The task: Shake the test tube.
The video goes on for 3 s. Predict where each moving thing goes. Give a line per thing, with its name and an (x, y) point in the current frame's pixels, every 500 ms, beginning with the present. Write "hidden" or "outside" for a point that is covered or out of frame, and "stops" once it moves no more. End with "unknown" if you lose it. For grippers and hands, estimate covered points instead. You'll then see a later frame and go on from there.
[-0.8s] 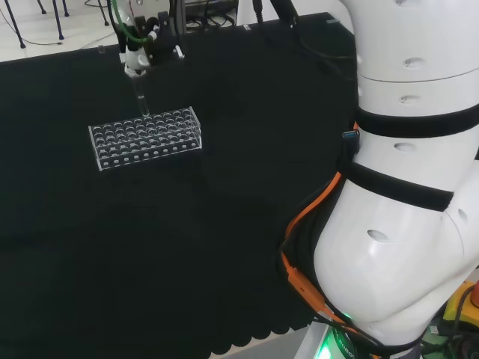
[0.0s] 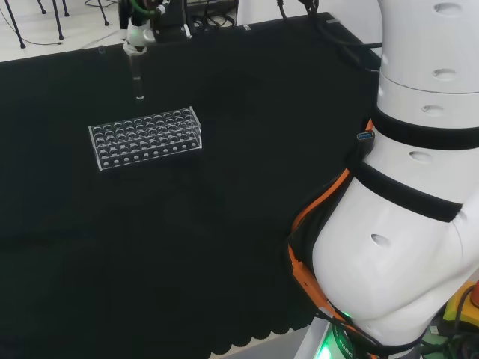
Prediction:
clear glass test tube: (136, 75) (140, 71) (143, 67) (189, 45) (188, 40) (120, 55) (112, 59)
robot's hand: (141, 46) (102, 45) (109, 44) (197, 14) (196, 10) (116, 28) (108, 29)

